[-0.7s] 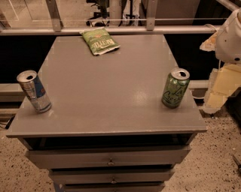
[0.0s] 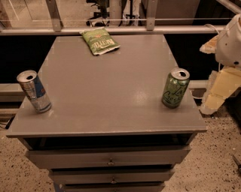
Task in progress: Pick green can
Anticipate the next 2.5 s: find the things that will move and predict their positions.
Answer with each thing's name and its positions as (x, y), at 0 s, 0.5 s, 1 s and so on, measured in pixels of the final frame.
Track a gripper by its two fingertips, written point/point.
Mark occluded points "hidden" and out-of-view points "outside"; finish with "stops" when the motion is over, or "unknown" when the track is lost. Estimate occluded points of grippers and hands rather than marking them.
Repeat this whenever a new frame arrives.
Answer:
robot gripper: (204, 112)/(200, 50) (196, 112)/(198, 57) (187, 111)/(193, 61) (177, 109)/(185, 65) (166, 100)/(174, 73) (163, 92)/(171, 73)

